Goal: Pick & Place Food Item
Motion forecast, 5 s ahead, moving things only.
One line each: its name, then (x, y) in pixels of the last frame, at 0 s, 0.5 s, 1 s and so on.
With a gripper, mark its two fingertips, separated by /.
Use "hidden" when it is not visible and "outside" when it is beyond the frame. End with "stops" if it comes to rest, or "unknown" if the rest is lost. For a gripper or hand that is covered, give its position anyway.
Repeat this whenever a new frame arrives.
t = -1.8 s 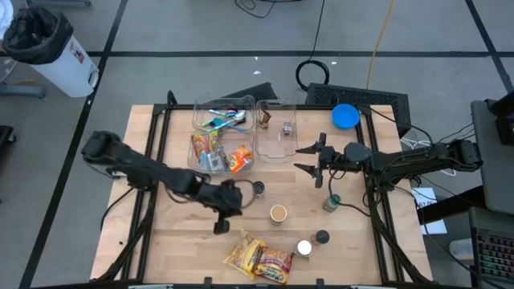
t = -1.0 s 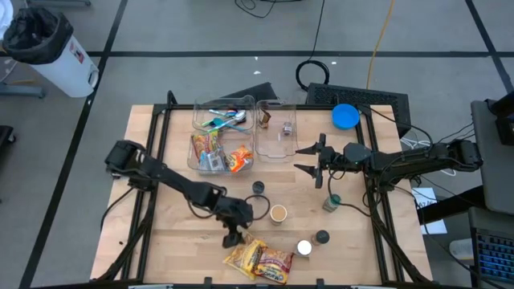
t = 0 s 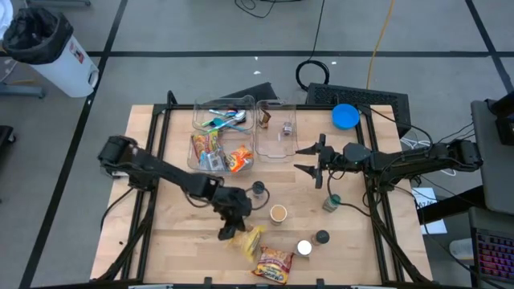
yellow snack bag: (247, 242) (238, 172) (234, 141) (234, 135) (241, 142) (242, 147) stops
robot's left gripper: (244, 231)/(244, 232) (232, 163)/(232, 163) (232, 135)/(232, 135) (233, 131)/(233, 131) (236, 139)/(236, 139) (237, 151)/(237, 151) (238, 148)/(241, 154) (250, 166)/(254, 181) (266, 217)/(262, 235) (267, 239)/(263, 255) (268, 241)/(265, 255)

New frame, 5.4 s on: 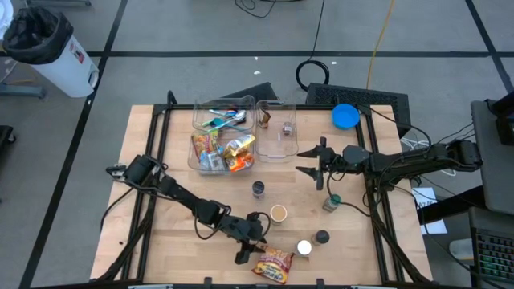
red and orange snack bag: (274, 264) (272, 262) (253, 227) (233, 166) (225, 137) (224, 139) (223, 142) (225, 143) (227, 145) (228, 147) (229, 150)
robot's left gripper: (266, 243)/(264, 252) (263, 246)/(263, 246) (252, 222)/(252, 222) (225, 156)/(225, 156) (222, 138)/(222, 138) (221, 148)/(221, 148) (209, 134)/(209, 134) (209, 131)/(209, 131) (225, 138)/(225, 138) (233, 161)/(233, 161) (232, 160)/(237, 163)

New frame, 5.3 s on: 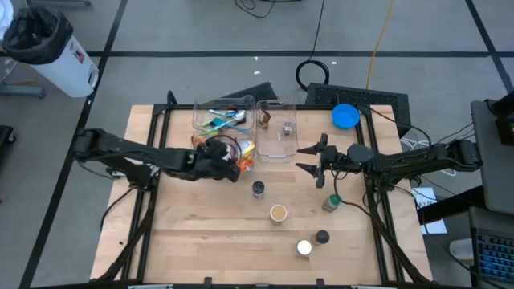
green-lidded spice jar: (332, 203) (332, 203) (332, 203) (329, 196) (309, 163) (290, 130) (279, 117) (278, 117) (275, 119) (272, 121) (271, 124)
robot's left gripper: (229, 153)/(238, 159) (234, 151)/(243, 161) (238, 155)/(248, 164) (240, 155)/(249, 164) (239, 152)/(248, 162) (237, 144)/(246, 156) (234, 140)/(242, 151) (233, 140)/(242, 151) (233, 140)/(242, 151) (234, 141)/(243, 152) (250, 161)/(254, 174)
robot's right gripper: (294, 160)/(296, 148) (306, 198)/(303, 178) (332, 206)/(333, 190) (330, 207)/(332, 193) (320, 193)/(321, 183) (289, 130)/(292, 121) (276, 109)/(280, 102) (272, 113)/(276, 106) (271, 115)/(278, 102) (283, 111)/(290, 96) (290, 151)/(292, 132)

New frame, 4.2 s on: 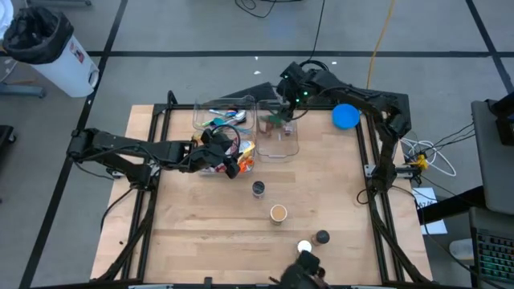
black-lidded pinkish spice jar: (259, 189) (259, 189) (259, 189) (259, 189) (259, 189) (259, 189) (259, 189) (259, 190) (271, 164) (275, 144) (271, 140)
robot's left gripper: (234, 141)/(243, 152) (235, 143)/(244, 154) (259, 178)/(260, 193) (262, 180)/(264, 194) (265, 183)/(266, 199) (263, 178)/(265, 194) (260, 180)/(263, 199) (261, 183)/(263, 194) (271, 156)/(273, 167) (279, 130)/(282, 140) (266, 133)/(270, 142)
robot's right gripper: (276, 112)/(284, 98) (285, 127)/(290, 109) (294, 155)/(296, 136) stops

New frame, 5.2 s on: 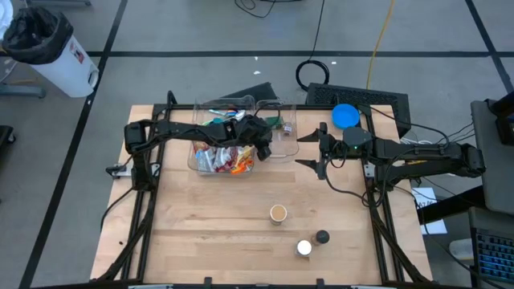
black-lidded brown spice jar: (320, 238) (320, 238) (320, 238) (320, 238) (320, 238) (319, 236) (306, 202) (285, 146) (280, 130) stops
robot's left gripper: (264, 134)/(268, 143) (262, 133)/(270, 148) (264, 132)/(269, 144) (265, 136)/(271, 148) (266, 141)/(272, 152) (266, 142)/(273, 152) (269, 152)/(274, 162) (260, 144)/(263, 160) (255, 145)/(259, 159) stops
robot's right gripper: (295, 156)/(297, 137) (296, 159)/(297, 140) (307, 199)/(301, 179) (329, 243)/(319, 223) (326, 252)/(316, 233) (319, 249)/(313, 236) (311, 214)/(307, 201) (284, 140)/(285, 129) (274, 123)/(276, 114) (269, 127)/(271, 119) (274, 127)/(279, 110)

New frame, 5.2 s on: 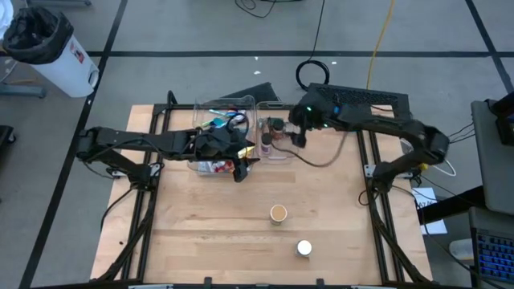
white-lidded spice jar: (303, 249) (303, 249) (303, 249) (302, 233) (300, 207) (298, 180) (289, 138) (282, 134) (279, 140) stops
robot's left gripper: (255, 144)/(260, 158) (270, 165)/(272, 180) (272, 170)/(273, 185) (276, 169)/(278, 183) (276, 169)/(278, 183) (275, 168)/(277, 182) (248, 152)/(249, 169) (241, 145)/(245, 161) (243, 143)/(247, 159) (246, 141)/(250, 157) (254, 133)/(259, 150)
robot's right gripper: (281, 130)/(285, 111) (301, 184)/(296, 162) (315, 250)/(301, 229) (302, 259)/(292, 238) (298, 253)/(293, 242) (303, 200)/(300, 187) (290, 129)/(292, 118) (275, 128)/(277, 120) (270, 140)/(273, 127) (293, 131)/(298, 114) (327, 133)/(330, 117)

